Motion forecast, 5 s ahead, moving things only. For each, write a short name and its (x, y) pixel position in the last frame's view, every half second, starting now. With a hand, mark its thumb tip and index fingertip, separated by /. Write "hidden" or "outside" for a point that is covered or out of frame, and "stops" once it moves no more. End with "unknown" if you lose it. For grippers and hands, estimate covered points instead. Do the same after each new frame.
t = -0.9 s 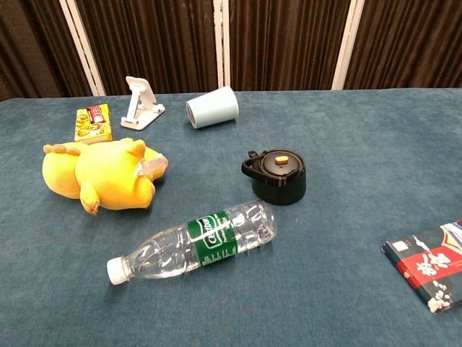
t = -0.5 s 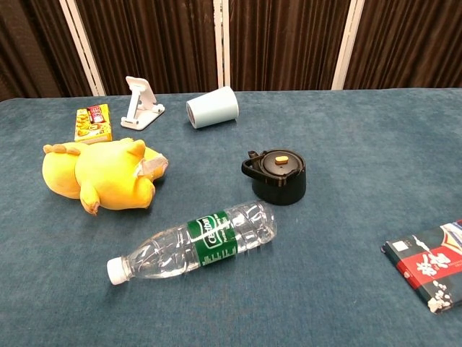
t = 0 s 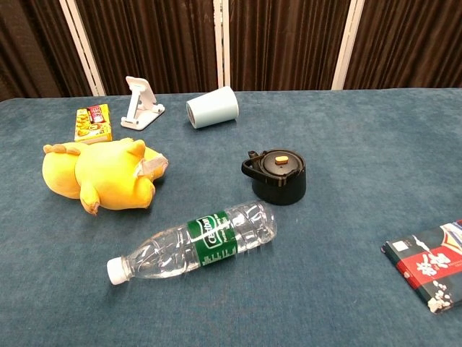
yellow plush toy: (103, 174) (103, 174) (103, 174) (103, 174) (110, 173) (120, 173) (111, 173) (99, 169) (97, 159) (99, 168) (99, 168)
left robot hand: outside outside (35, 138)/(84, 112) (59, 153)/(102, 129) (86, 166)/(125, 140) (111, 169)/(151, 143) (102, 170)/(138, 142) (81, 165)/(111, 137) (58, 145)/(97, 121) (14, 103)/(62, 69) outside

